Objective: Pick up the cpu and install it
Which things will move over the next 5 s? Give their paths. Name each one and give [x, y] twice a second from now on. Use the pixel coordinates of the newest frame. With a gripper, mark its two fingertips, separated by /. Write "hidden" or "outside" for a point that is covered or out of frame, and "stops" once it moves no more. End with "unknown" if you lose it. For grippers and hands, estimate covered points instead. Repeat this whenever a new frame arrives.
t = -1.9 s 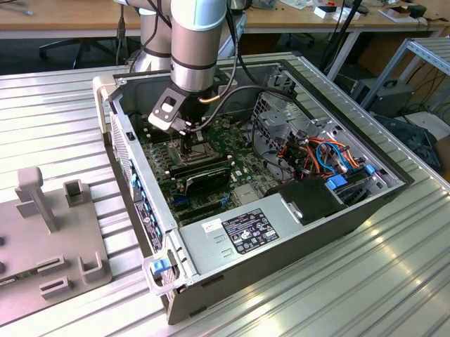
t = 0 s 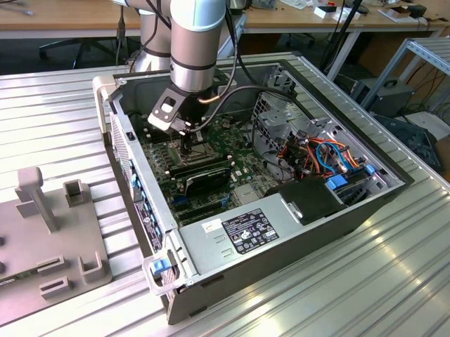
gripper: [187, 152]/[187, 152] [187, 151]/[187, 150] [188, 148]/[188, 148] [189, 147]/[189, 147] [193, 146]/[193, 146] [197, 145]/[197, 145] [197, 145]/[197, 145] [198, 141]/[198, 141] stops

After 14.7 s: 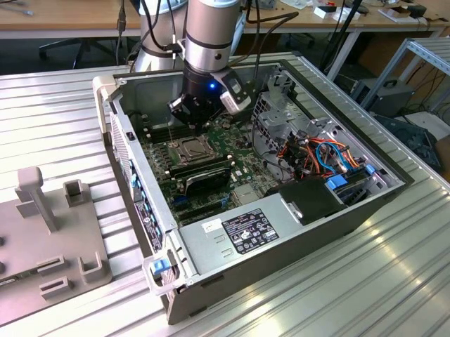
gripper: [197, 133]/[196, 133] [196, 133]/[196, 133] [195, 134]/[195, 134] [192, 135]/[191, 135] [190, 136]/[190, 136] [187, 137]/[187, 137] [184, 138]/[184, 138] [180, 139]/[180, 139] [177, 140]/[176, 140] [173, 141]/[173, 141] [168, 142]/[167, 142]

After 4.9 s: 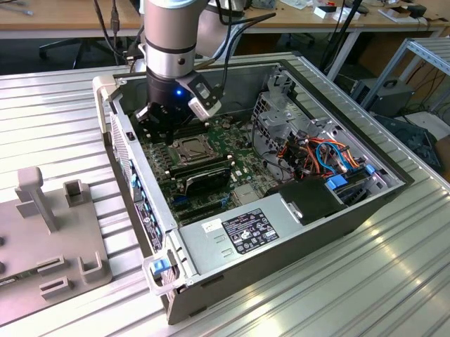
gripper: [169, 142]/[169, 142] [167, 142]/[166, 142] [166, 140]/[166, 140] [167, 140]/[166, 140] [166, 140]/[166, 140] [166, 138]/[166, 138] [167, 133]/[167, 133] [167, 132]/[167, 132] [166, 131]/[166, 131] [164, 128]/[164, 128] [164, 127]/[163, 127]

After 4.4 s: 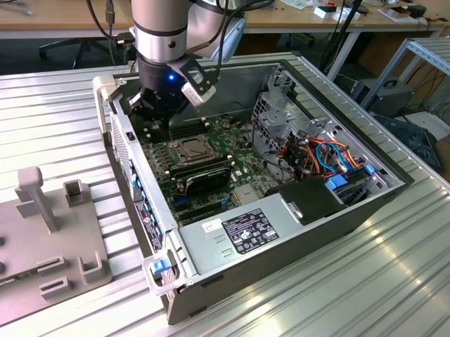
thin metal CPU socket lever: [170, 133] [170, 133] [170, 133] [170, 133] [171, 133] [171, 133] [175, 132] [183, 133] stops
gripper: [164, 128]/[164, 128] [164, 127]/[164, 127] [163, 125]/[163, 125] [163, 124]/[163, 124] [164, 124]/[164, 124] [167, 124]/[166, 124] [174, 123]/[173, 123] [183, 124]/[182, 124] stops

